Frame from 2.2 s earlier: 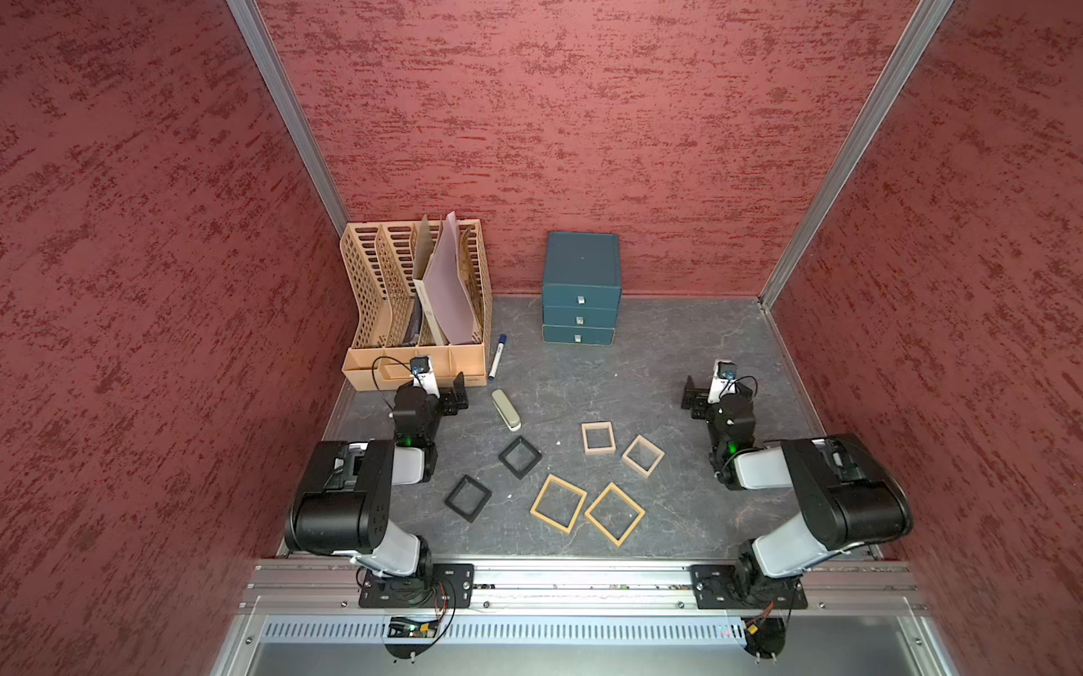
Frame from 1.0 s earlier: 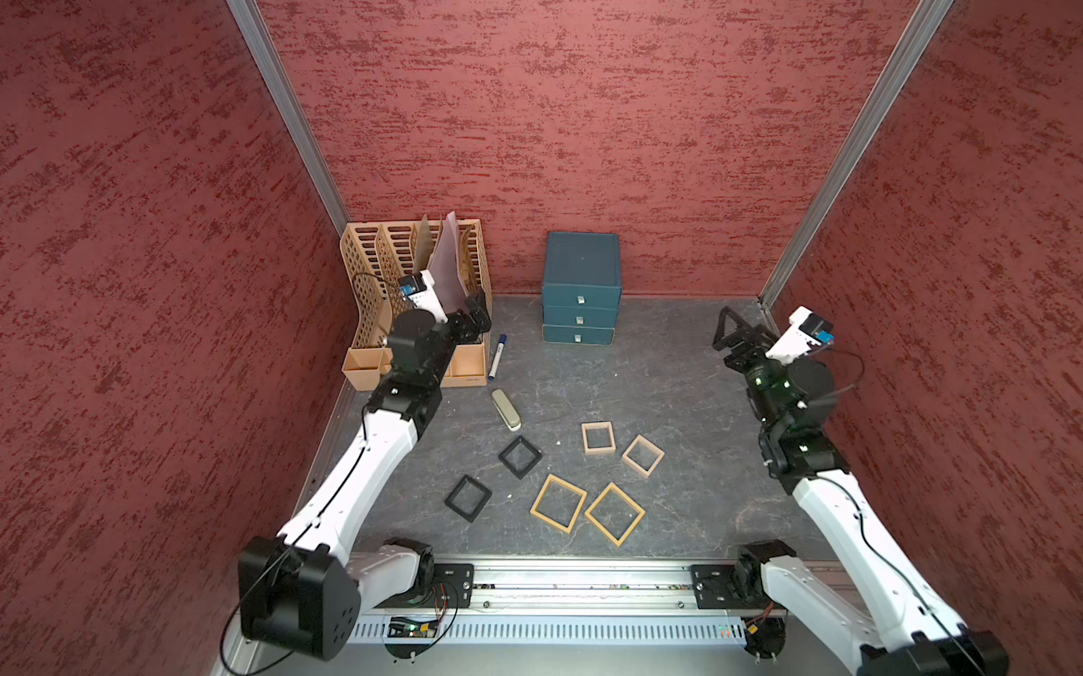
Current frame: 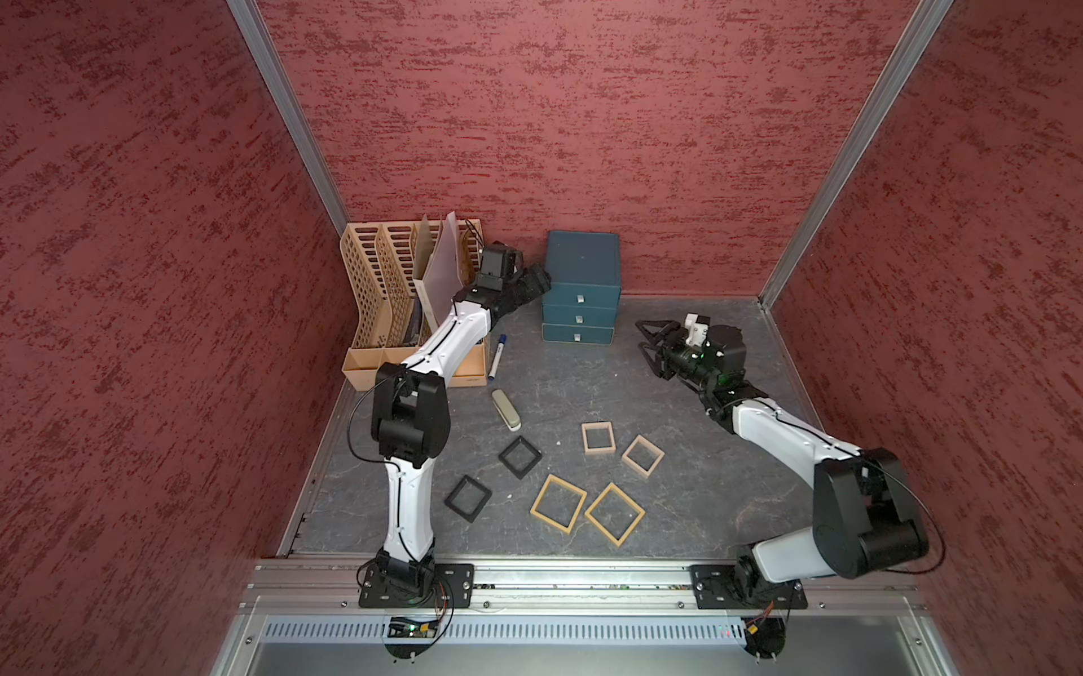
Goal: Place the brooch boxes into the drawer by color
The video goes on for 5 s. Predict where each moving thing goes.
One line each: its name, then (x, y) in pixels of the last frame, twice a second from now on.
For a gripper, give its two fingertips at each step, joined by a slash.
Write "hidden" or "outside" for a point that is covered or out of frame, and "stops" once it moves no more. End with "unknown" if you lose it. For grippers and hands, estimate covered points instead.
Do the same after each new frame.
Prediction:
teal drawer: (580, 292) (580, 292) (580, 292) (580, 292) (580, 292) (582, 294) (583, 302) (584, 313) stops
robot's right gripper: (636, 323)/(638, 344) (605, 319)/(605, 339) (594, 303)/(592, 322) (589, 293)/(587, 305) (581, 299)/(580, 308) (583, 299)/(583, 300) (581, 314)/(581, 315) (583, 336)/(583, 337) (583, 348)/(583, 348) (587, 340)/(590, 362) (598, 354)/(620, 380)

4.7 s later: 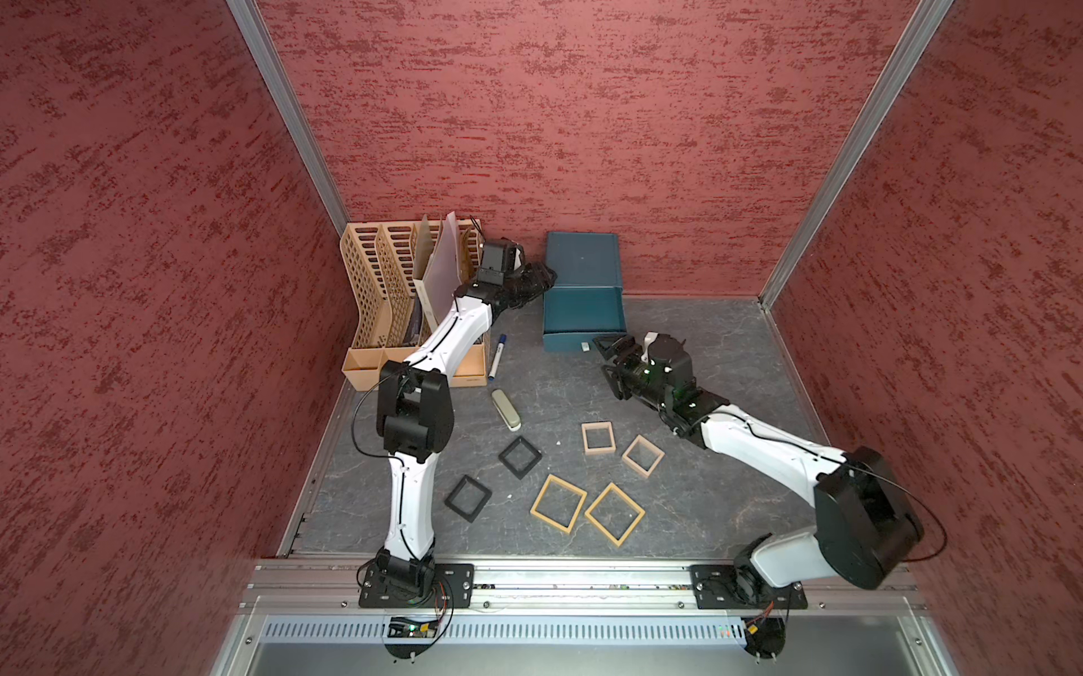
small pale pink brooch box: (597, 438) (597, 438) (597, 438) (597, 438) (597, 438) (592, 420) (562, 325) (566, 303) (567, 303) (565, 308) (565, 319)
robot's left gripper: (536, 288)/(556, 275) (513, 293)/(536, 278) (497, 373)/(524, 360) (492, 415)/(520, 402) (491, 412)/(520, 400) (491, 413)/(521, 401) (492, 402)/(521, 389) stops
robot's right gripper: (594, 340)/(601, 367) (594, 374)/(626, 391) (581, 436)/(620, 433) (582, 444)/(620, 437) (586, 444)/(615, 439) (581, 434)/(612, 428) (548, 327)/(583, 324) (553, 304)/(584, 304) (554, 305)/(584, 305) (556, 309)/(585, 311) (552, 314)/(584, 317)

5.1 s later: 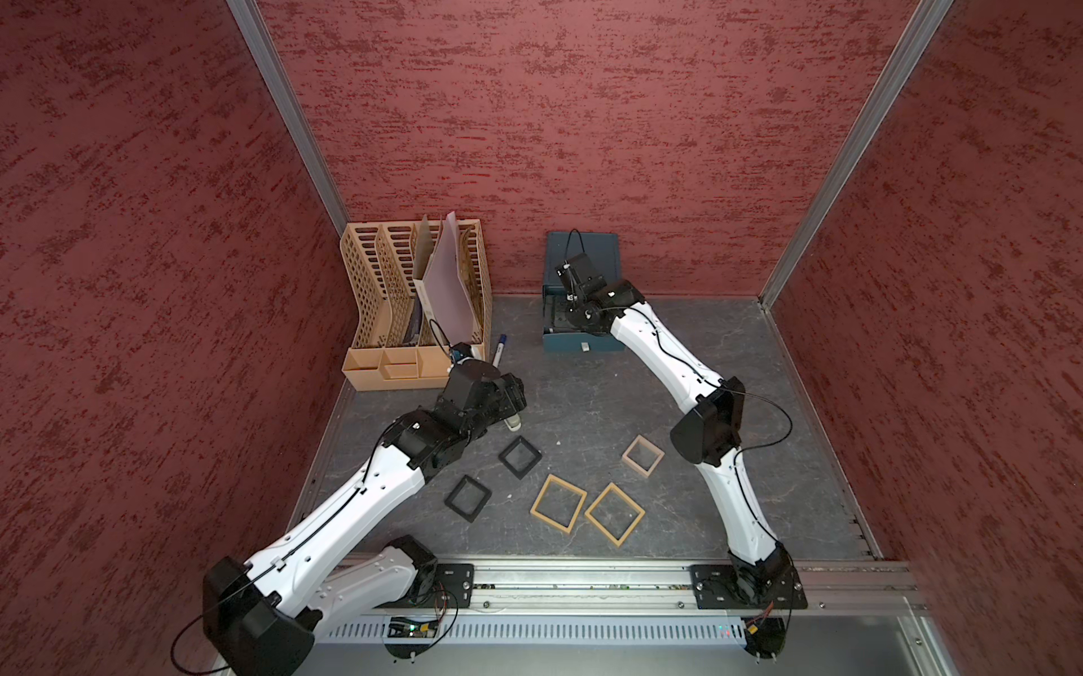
small pale pink brooch box: (643, 455) (643, 455) (643, 455) (643, 455) (643, 455) (643, 455) (645, 456) (641, 388) (604, 308) stops
robot's left gripper: (492, 397)/(522, 384) (493, 397)/(523, 384) (495, 396)/(525, 384) (494, 402)/(524, 389) (495, 403)/(525, 391) (497, 403)/(526, 391) (498, 401)/(527, 389) (501, 394)/(530, 381) (503, 380)/(531, 366) (500, 367)/(527, 352) (499, 350)/(524, 332)
robot's right gripper: (550, 314)/(585, 316) (596, 301)/(640, 305) (647, 415)/(689, 434) (629, 436)/(667, 460) (629, 442)/(666, 466) (628, 445)/(660, 466) (631, 450)/(658, 467) (626, 377)/(657, 388) (593, 304)/(626, 306) (594, 306)/(625, 307) (590, 314)/(620, 313)

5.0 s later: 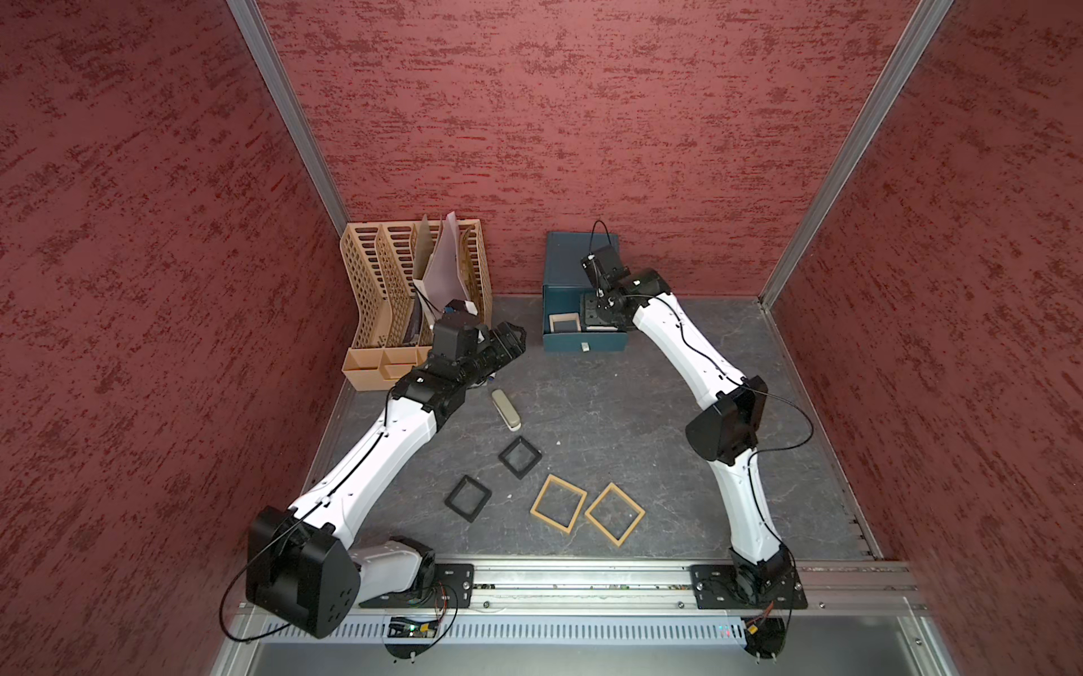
teal drawer: (584, 318) (584, 318) (584, 318) (584, 318) (584, 318) (584, 318) (584, 315) (582, 303) (582, 297) stops
small pale pink brooch box: (565, 323) (565, 323) (565, 323) (565, 323) (565, 323) (565, 323) (564, 318) (565, 297) (565, 289) hidden hidden
small pale pink brooch box: (599, 313) (598, 320) (597, 322) (597, 323) (597, 323) (597, 323) (596, 318) (594, 297) (594, 289) hidden hidden
robot's left gripper: (499, 350)/(524, 332) (507, 330)/(532, 312) (519, 299)/(541, 283) (533, 280)/(552, 267) (536, 285)/(554, 273) stops
robot's right gripper: (590, 314)/(620, 313) (586, 319)/(622, 319) (597, 300)/(631, 306) (597, 361)/(610, 377) (585, 350)/(589, 368) (586, 342)/(588, 353) (588, 337)/(588, 338) (587, 312)/(587, 313) (587, 303)/(587, 304) (587, 298)/(587, 300) (597, 308)/(596, 332)

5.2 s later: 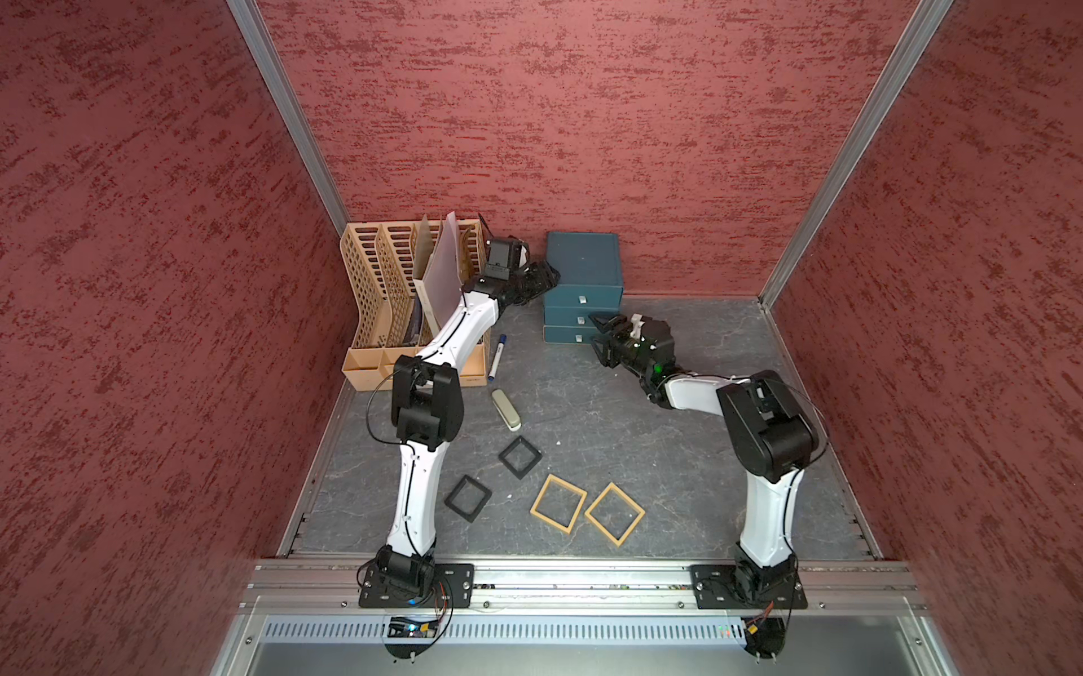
teal drawer: (580, 314) (580, 314) (580, 314) (580, 322) (581, 331) stops
robot's left gripper: (541, 286)/(560, 276) (541, 287)/(560, 275) (541, 287)/(560, 275) (541, 287)/(560, 275) (541, 287)/(560, 275) (541, 286)/(560, 275) (539, 289)/(560, 277) (515, 291)/(542, 276) (489, 399)/(518, 376) (497, 464)/(530, 435) (506, 474)/(536, 443)
robot's right gripper: (592, 314)/(592, 336) (585, 318)/(585, 332) (583, 317)/(583, 320) (579, 337)/(579, 338) (579, 359)/(579, 360) (582, 363)/(582, 364) (581, 358)/(581, 373) (586, 347)/(589, 373) (593, 362)/(603, 384) (605, 371)/(619, 390) (606, 374)/(621, 393)

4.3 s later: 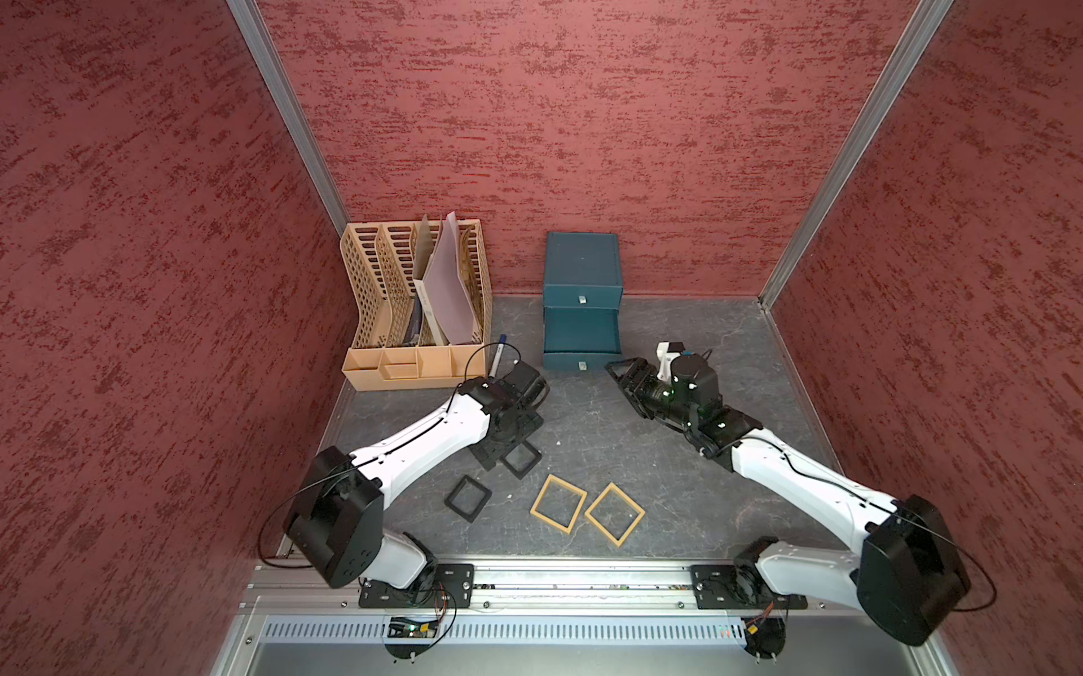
black square brooch box: (520, 456) (520, 456) (520, 456) (530, 415) (543, 367) (562, 328) (567, 325) (566, 333) (563, 341) stops
robot's left gripper: (493, 457)/(527, 428) (507, 470)/(537, 439) (508, 478)/(532, 451) (507, 476)/(529, 453) (522, 404)/(551, 387) (550, 332)/(580, 329) (554, 329)/(583, 327) (551, 338)/(580, 337) (548, 339)/(582, 339) (517, 346)/(558, 334) (446, 491)/(484, 458)

